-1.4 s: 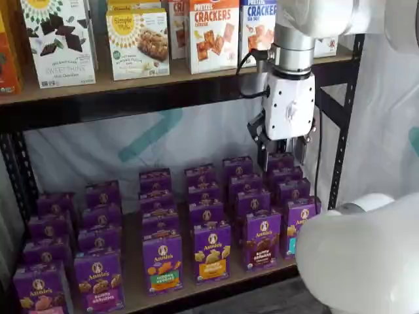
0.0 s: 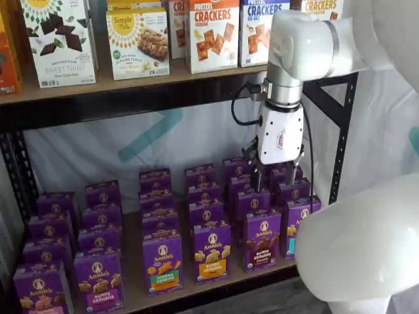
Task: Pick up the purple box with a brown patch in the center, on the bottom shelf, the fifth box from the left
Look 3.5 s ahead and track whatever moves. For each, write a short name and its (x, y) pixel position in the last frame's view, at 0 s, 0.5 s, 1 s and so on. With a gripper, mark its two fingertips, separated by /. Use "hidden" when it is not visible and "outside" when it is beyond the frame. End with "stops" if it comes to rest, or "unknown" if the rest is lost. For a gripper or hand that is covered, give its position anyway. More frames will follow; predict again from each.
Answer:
robot gripper: (257, 192)/(291, 185) (258, 200)/(290, 195) (258, 210)/(288, 203) (255, 217)/(285, 211) (254, 224)/(282, 218) (252, 231)/(280, 226) (247, 230)/(274, 225) (245, 228)/(270, 224)

